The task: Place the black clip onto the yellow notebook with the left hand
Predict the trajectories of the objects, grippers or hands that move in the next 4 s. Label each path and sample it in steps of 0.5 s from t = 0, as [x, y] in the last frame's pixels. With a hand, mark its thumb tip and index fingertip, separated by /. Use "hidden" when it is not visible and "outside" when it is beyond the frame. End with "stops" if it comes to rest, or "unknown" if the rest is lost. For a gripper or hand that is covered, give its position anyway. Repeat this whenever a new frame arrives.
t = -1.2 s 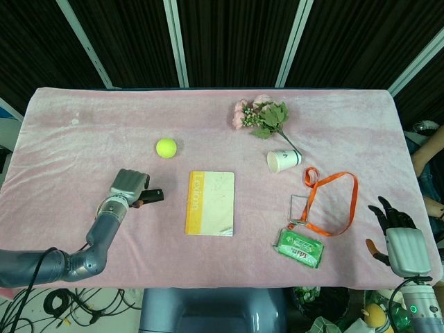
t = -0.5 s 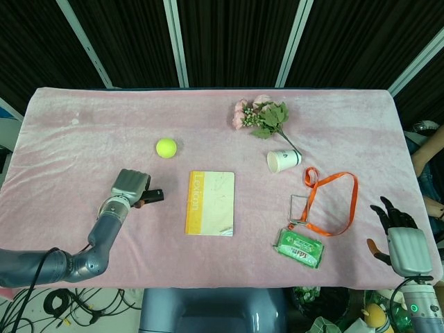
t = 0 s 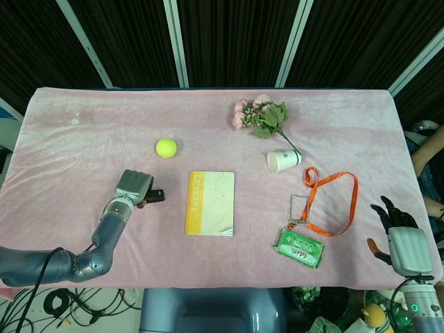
black clip: [146, 196] [151, 193] [169, 186] [197, 190] [206, 193] [207, 194] stops
left robot hand: [144, 202]/[149, 190] [150, 198]/[154, 186] [167, 192]/[172, 180] [195, 196]/[200, 185] [204, 199]/[210, 187] [205, 200]/[211, 189] [206, 202]/[215, 186] [202, 199]/[214, 172] [196, 194]/[207, 160]

